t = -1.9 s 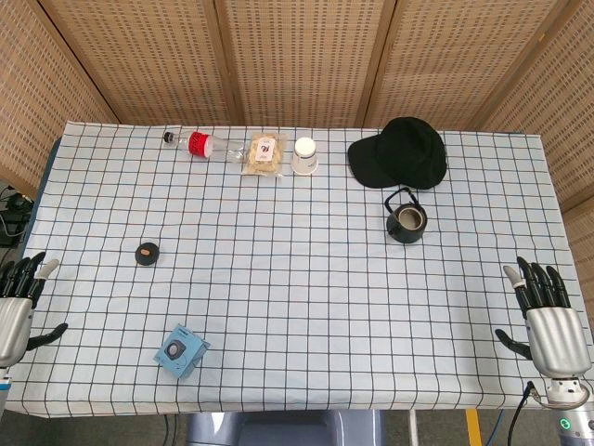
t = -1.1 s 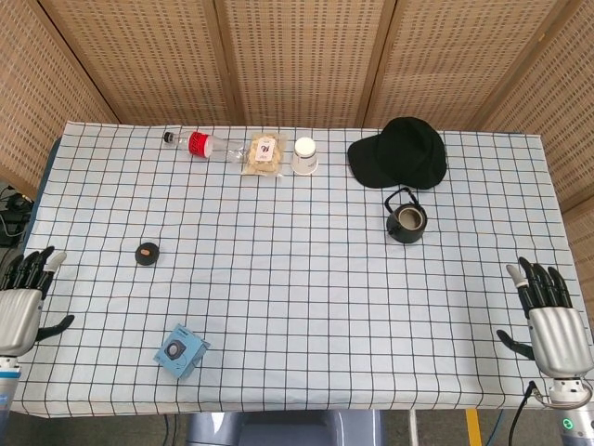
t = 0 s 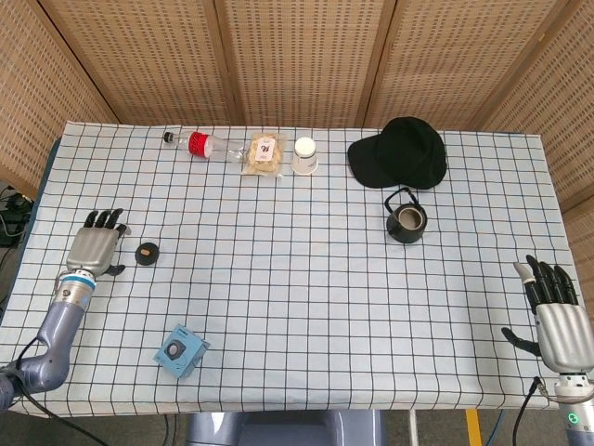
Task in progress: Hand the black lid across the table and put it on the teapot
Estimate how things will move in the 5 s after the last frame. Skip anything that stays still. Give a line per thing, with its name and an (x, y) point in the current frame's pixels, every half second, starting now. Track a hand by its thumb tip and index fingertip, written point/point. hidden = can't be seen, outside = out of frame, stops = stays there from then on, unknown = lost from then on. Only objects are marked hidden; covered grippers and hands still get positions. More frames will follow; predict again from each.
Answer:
black round lid: (147, 254) (147, 254) (147, 254) (151, 253) (187, 240) (250, 236) (292, 246) (295, 256) stops
left robot hand: (124, 267)/(129, 232) (136, 268)/(142, 235) (143, 269)/(152, 239) (148, 268)/(157, 237) (182, 256)/(194, 224) (244, 251)/(260, 220) (286, 261)/(304, 229) (282, 266)/(306, 214) (173, 269)/(175, 206) (84, 319)/(69, 254) (75, 318)/(57, 252)
right robot hand: (503, 329)/(515, 263) (507, 327)/(520, 262) (507, 327)/(520, 261) (507, 327)/(522, 261) (515, 324)/(535, 257) (525, 320)/(552, 253) (535, 320)/(565, 252) (537, 321)/(567, 254) (519, 327)/(537, 260) (496, 331)/(508, 264) (404, 315)/(394, 266)

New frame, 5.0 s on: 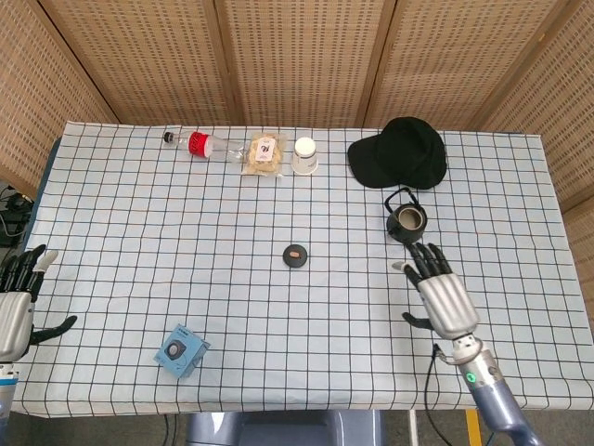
black round lid: (295, 256) (295, 256) (295, 256) (295, 256) (295, 256) (295, 256) (299, 257) (324, 241) (389, 218) (419, 213) (417, 215)
left robot hand: (75, 318)/(57, 252) (72, 316)/(53, 250) (71, 313)/(53, 247) (70, 312)/(52, 246) (70, 313)/(51, 246) (71, 313)/(52, 246) (71, 314)/(53, 247) (72, 315)/(54, 248) (75, 317)/(58, 250) (81, 318)/(66, 252) (83, 319)/(70, 253)
right robot hand: (404, 315)/(394, 266) (323, 294)/(314, 247) (307, 282)/(299, 241) (297, 279)/(288, 240) (294, 273)/(287, 239) (295, 272)/(286, 242) (299, 271)/(291, 242) (324, 257)/(317, 226) (387, 234)/(384, 203) (420, 231)/(416, 197) (419, 232)/(415, 197)

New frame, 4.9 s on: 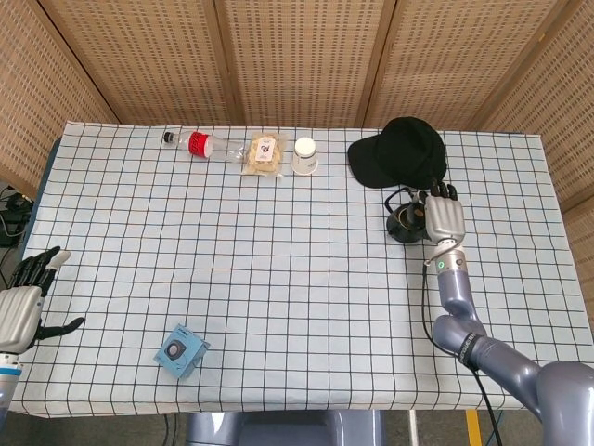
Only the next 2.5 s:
right robot hand: (420, 231)/(415, 198) (418, 235)/(416, 195) (420, 241)/(420, 199) (426, 245)/(425, 213) (425, 248)/(419, 219) (422, 246)/(416, 216)

